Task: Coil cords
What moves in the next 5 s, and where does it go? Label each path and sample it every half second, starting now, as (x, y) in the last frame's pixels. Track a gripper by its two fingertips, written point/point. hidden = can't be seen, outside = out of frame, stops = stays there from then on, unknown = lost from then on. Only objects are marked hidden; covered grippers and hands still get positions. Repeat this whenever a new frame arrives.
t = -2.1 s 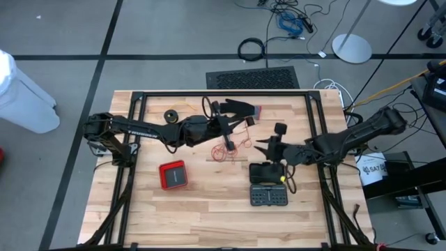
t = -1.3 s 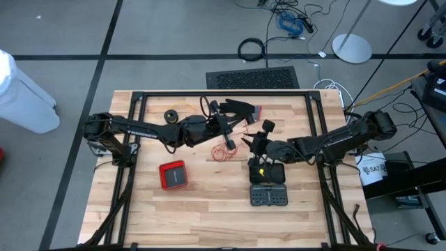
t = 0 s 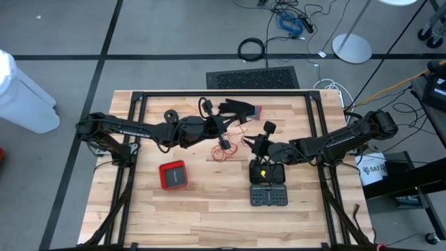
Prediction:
black spool of red cord: (242, 119) (242, 119) (242, 121) (239, 123) (247, 115) (251, 112) (248, 115) (241, 120) stops
robot's right gripper: (244, 139)/(244, 137) (243, 138)/(245, 135) (242, 135)/(242, 134) (254, 123)/(254, 123) (241, 124)/(241, 124) (237, 124)/(238, 123) (237, 125)/(238, 124) (247, 124)/(248, 123) (252, 123)/(253, 122) (234, 133)/(235, 132) (236, 136)/(237, 133)

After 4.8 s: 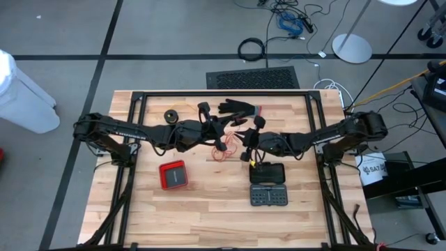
robot's right gripper: (235, 134)/(235, 133) (235, 138)/(237, 133) (241, 138)/(243, 134) (235, 141)/(237, 137) (236, 139)/(237, 137) (239, 141)/(239, 139) (240, 142)/(241, 140) (241, 132)/(241, 132) (234, 128)/(234, 128) stops

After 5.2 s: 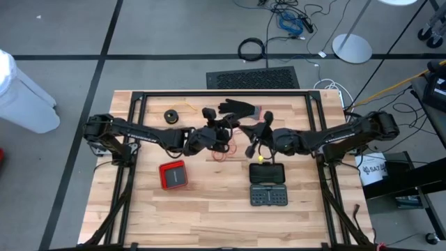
black spool of red cord: (233, 122) (238, 124) (243, 118) (245, 116) (244, 117) (241, 115) stops
robot's left gripper: (228, 120)/(228, 120) (233, 121)/(233, 121) (237, 114)/(237, 114) (235, 113)/(235, 113) (234, 114)/(234, 114) (234, 114)/(234, 114) (233, 110)/(233, 110) (230, 109)/(230, 109) (231, 113)/(231, 113) (232, 113)/(232, 113) (229, 107)/(229, 107)
robot's right gripper: (240, 126)/(240, 126) (245, 121)/(245, 121) (236, 121)/(236, 121) (233, 125)/(233, 125) (233, 128)/(233, 128) (232, 130)/(232, 129) (234, 129)/(236, 127) (239, 134)/(240, 132) (237, 130)/(239, 128) (238, 126)/(239, 124) (235, 122)/(236, 120)

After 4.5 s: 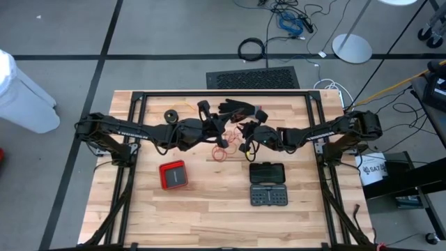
black spool of red cord: (238, 116) (238, 116) (237, 115) (237, 114) (237, 113) (238, 112) (232, 113) (229, 116) (230, 118) (235, 118) (239, 110)
robot's left gripper: (232, 113)/(232, 113) (229, 107)/(229, 107) (228, 109)/(228, 109) (230, 111)/(230, 111) (231, 109)/(231, 109) (233, 111)/(233, 111) (226, 110)/(226, 110) (225, 113)/(225, 113) (223, 115)/(223, 115) (227, 117)/(227, 117) (233, 107)/(233, 107)
robot's right gripper: (238, 126)/(239, 124) (235, 122)/(236, 120) (233, 119)/(234, 117) (234, 115)/(234, 114) (231, 116)/(231, 116) (229, 120)/(229, 120) (228, 127)/(228, 127) (236, 124)/(236, 124) (249, 117)/(249, 117) (250, 115)/(250, 115) (234, 115)/(234, 115)

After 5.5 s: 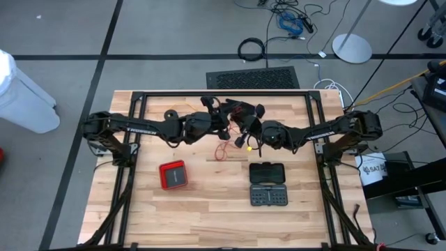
black spool of red cord: (236, 110) (232, 112) (229, 115) (229, 120) (230, 125) (235, 123) (237, 124) (237, 125) (235, 123) (234, 121) (233, 119)
thin red cord: (226, 142) (224, 143) (224, 144) (227, 143) (229, 142) (230, 144) (231, 147) stops
robot's left gripper: (231, 106)/(231, 106) (229, 109)/(229, 109) (228, 111)/(228, 111) (226, 117)/(226, 117) (227, 121)/(227, 121) (230, 119)/(230, 119) (233, 121)/(233, 121) (233, 120)/(233, 120) (228, 114)/(228, 114) stops
robot's right gripper: (232, 117)/(232, 117) (229, 122)/(229, 122) (225, 123)/(225, 123) (235, 121)/(235, 121) (244, 123)/(244, 123) (239, 123)/(239, 123) (239, 115)/(239, 114) (248, 113)/(252, 107) (249, 136)/(251, 130) (232, 149)/(233, 143) (223, 148)/(224, 143)

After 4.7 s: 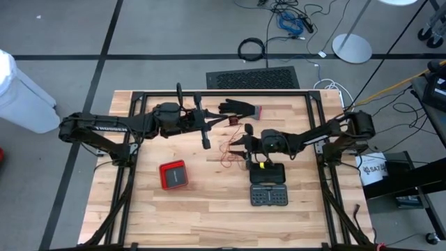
black spool of red cord: (233, 121) (232, 119) (231, 116) stops
thin red cord: (231, 149) (231, 150) (238, 155) (249, 164) (259, 173) (255, 175) stops
robot's left gripper: (228, 115)/(228, 115) (227, 116)/(227, 116) (225, 106)/(225, 106) (224, 105)/(224, 105) (223, 107)/(223, 107) stops
robot's right gripper: (229, 151)/(229, 145) (226, 150)/(226, 149) (266, 203)/(266, 203) (314, 209)/(314, 209) (289, 203)/(290, 198) (259, 162)/(263, 153) (249, 151)/(253, 144) (249, 144)/(250, 143) stops

